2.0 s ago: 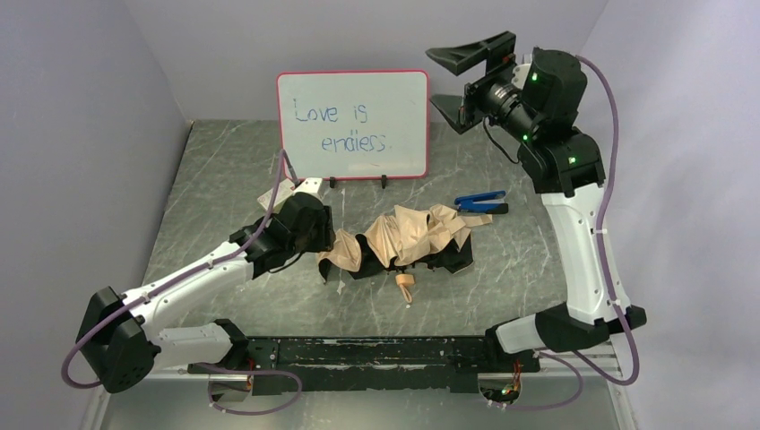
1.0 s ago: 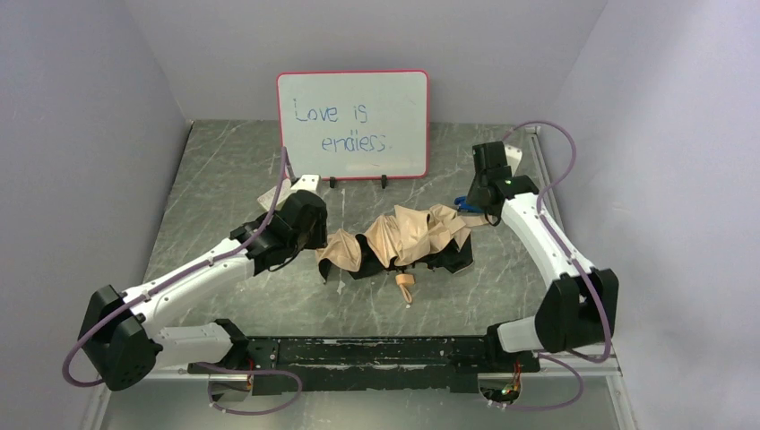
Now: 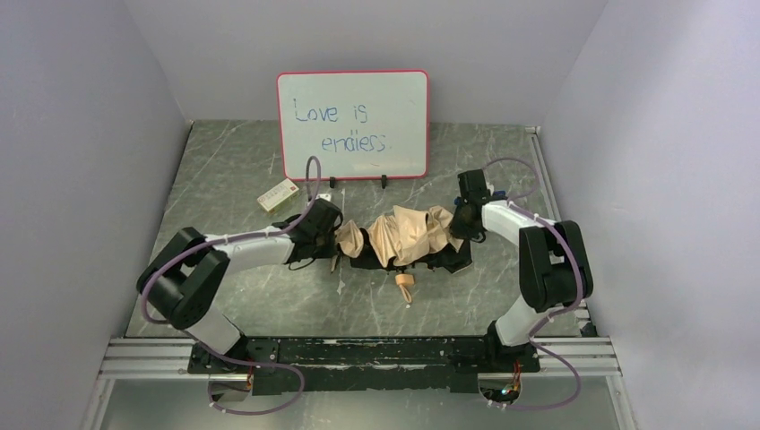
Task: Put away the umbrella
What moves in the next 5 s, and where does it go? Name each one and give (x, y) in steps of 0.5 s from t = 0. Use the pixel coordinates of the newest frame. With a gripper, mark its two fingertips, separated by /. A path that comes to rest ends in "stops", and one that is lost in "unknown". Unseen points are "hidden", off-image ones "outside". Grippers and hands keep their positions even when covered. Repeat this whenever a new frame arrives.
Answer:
beige and black folding umbrella: (406, 240) (396, 248) (388, 255) (390, 257) (391, 258) (389, 260) (383, 262) (379, 263) (378, 261) (378, 260) (378, 251)
robot's left gripper: (333, 250)/(334, 250) (374, 244)/(375, 244) (369, 241)/(371, 242) (346, 212)/(354, 214) (323, 251)/(324, 251) (344, 275)/(344, 275) (352, 265)/(352, 265) (343, 245)/(344, 245) (330, 236)/(331, 236) (330, 275)/(330, 275) (338, 263)/(338, 263)
robot's right gripper: (453, 235)/(455, 236) (399, 263)/(401, 263) (375, 267)/(385, 268) (397, 266)/(416, 266) (437, 232)/(449, 234) (419, 232)/(429, 233) (411, 236)/(419, 236) (393, 241)/(402, 241) (407, 230)/(421, 231) (400, 247)/(414, 247) (395, 249)/(407, 249)

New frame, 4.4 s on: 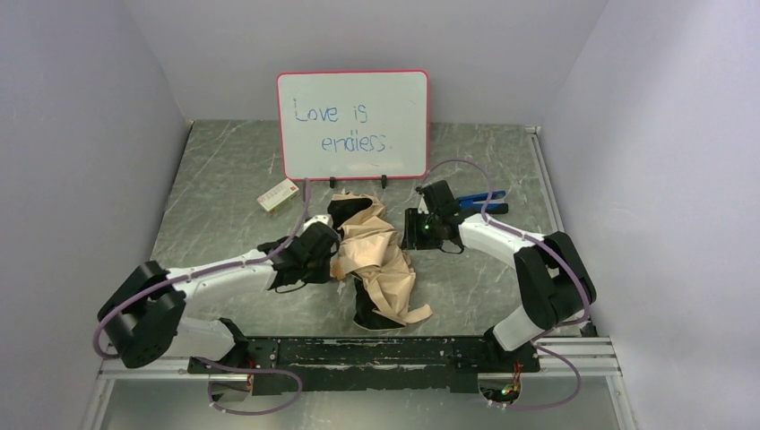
beige and black folding umbrella: (378, 261) (378, 252) (378, 243) (378, 236) stops
robot's left gripper: (328, 274)/(328, 274) (336, 265)/(336, 265) (338, 239)/(338, 239) (328, 231)/(332, 232) (319, 232)/(326, 232) (321, 231)/(328, 231) (324, 236)/(330, 237) (334, 244)/(346, 248) (341, 254)/(352, 258) stops
robot's right gripper: (402, 247)/(415, 247) (395, 249)/(407, 249) (390, 224)/(403, 225) (418, 219)/(442, 220) (376, 254)/(394, 249) (360, 270)/(374, 268) (359, 277)/(368, 275) (354, 292)/(355, 291) (363, 299)/(364, 297) (371, 323)/(374, 321) (402, 316)/(413, 315)

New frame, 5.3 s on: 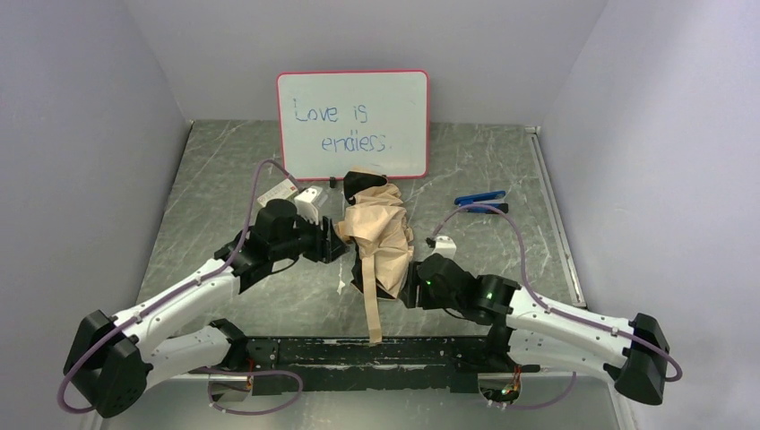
beige and black folding umbrella: (378, 236) (378, 236) (378, 236) (378, 236) (379, 239) (381, 246) (381, 250) (380, 252) (380, 254) stops
robot's left gripper: (337, 242)/(348, 247) (326, 229)/(339, 233) (327, 217)/(341, 222) (324, 219)/(337, 224) (321, 223)/(335, 229) (322, 225)/(336, 232) (325, 215)/(340, 222) (332, 195)/(358, 210) (349, 211)/(365, 233) (365, 226)/(369, 253) (371, 252)/(371, 279)
robot's right gripper: (401, 294)/(420, 293) (400, 265)/(424, 265) (406, 215)/(434, 212) (380, 189)/(397, 172) (381, 219)/(388, 200) (388, 250)/(393, 228) (391, 258)/(393, 235) (391, 251)/(393, 239) (391, 262)/(392, 252) stops

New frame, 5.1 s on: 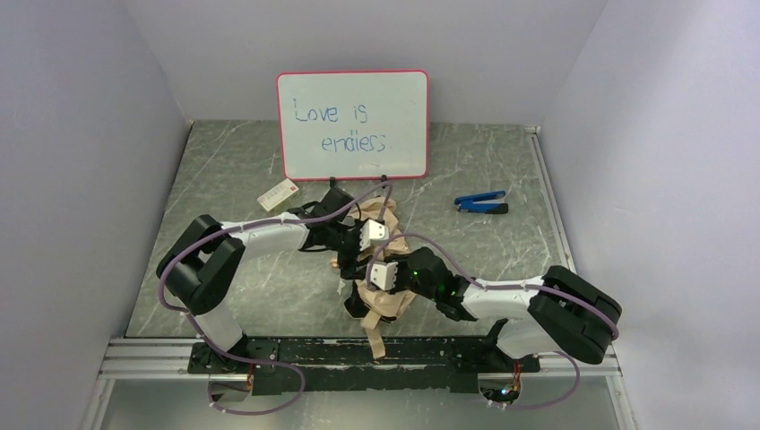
beige and black folding umbrella: (380, 261) (378, 264) (375, 265) (370, 265) (370, 266) (370, 271) (369, 276) stops
robot's left gripper: (370, 256)/(369, 280) (369, 263)/(369, 265) (362, 260)/(362, 262) (355, 262)/(355, 264) (357, 260)/(357, 261) (358, 259)/(358, 261) (358, 260)/(358, 262) (357, 260)/(356, 265) (347, 245)/(351, 270) (334, 239)/(347, 270) (334, 224)/(343, 255)
robot's right gripper: (388, 265)/(390, 255) (385, 267)/(390, 246) (391, 271)/(399, 247) (402, 230)/(423, 215) (385, 199)/(401, 188) (377, 226)/(386, 216) (375, 266)/(388, 246) (370, 273)/(379, 252) (370, 270)/(378, 255) (375, 276)/(381, 258) (379, 283)/(382, 267)

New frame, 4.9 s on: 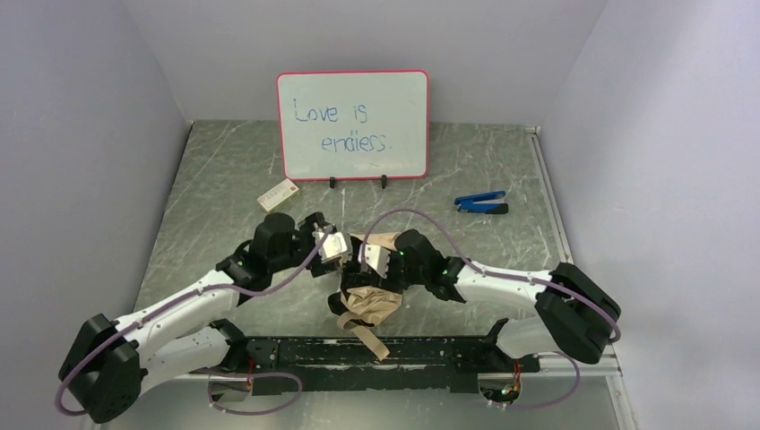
beige and black folding umbrella: (369, 282) (369, 284) (369, 285) (369, 285) (369, 286) (369, 286) (369, 287) (368, 277) (365, 262) (363, 249) (363, 248)
robot's left gripper: (331, 226)/(341, 256) (360, 238)/(357, 269) (362, 231)/(360, 259) (362, 244)/(361, 270) (361, 265)/(360, 291) (361, 271)/(360, 298) (361, 280)/(361, 287) (361, 275)/(361, 283) (357, 264)/(357, 273) (349, 241)/(351, 249) (349, 238)/(352, 246)
robot's right gripper: (379, 282)/(381, 266) (379, 286)/(380, 270) (379, 289)/(380, 273) (379, 289)/(380, 273) (379, 288)/(380, 273) (379, 288)/(380, 274) (381, 291)/(382, 273) (385, 292)/(388, 269) (387, 263)/(403, 247) (380, 287)/(396, 275) (356, 294)/(375, 290)

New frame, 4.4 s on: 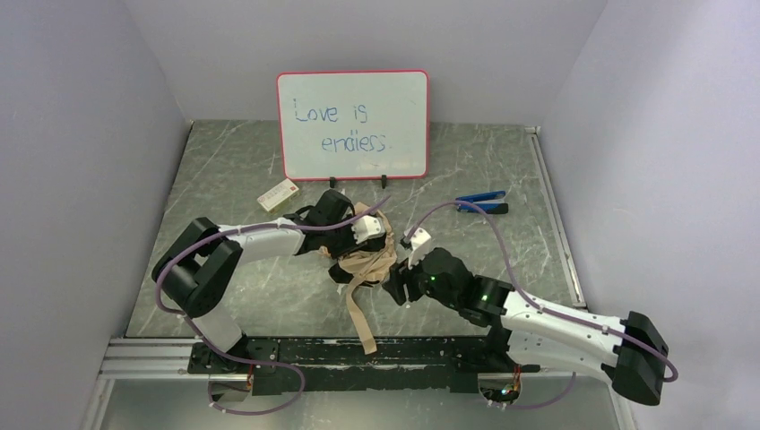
beige and black folding umbrella: (363, 249) (363, 248) (363, 247) (363, 245) (365, 241) (369, 235) (373, 231) stops
robot's left gripper: (349, 241)/(351, 250) (349, 238)/(352, 246) (349, 238)/(352, 246) (349, 238)/(352, 246) (351, 234)/(354, 242) (356, 226)/(359, 234) (361, 223)/(363, 231) stops
robot's right gripper: (383, 284)/(399, 271) (358, 296)/(376, 290) (348, 292)/(365, 292) (350, 291)/(355, 291) (366, 306)/(366, 306) (369, 308)/(369, 308) (367, 305)/(367, 305) (368, 308)/(368, 308) (371, 312)/(371, 312) (369, 322)/(369, 322) (365, 336)/(365, 336)

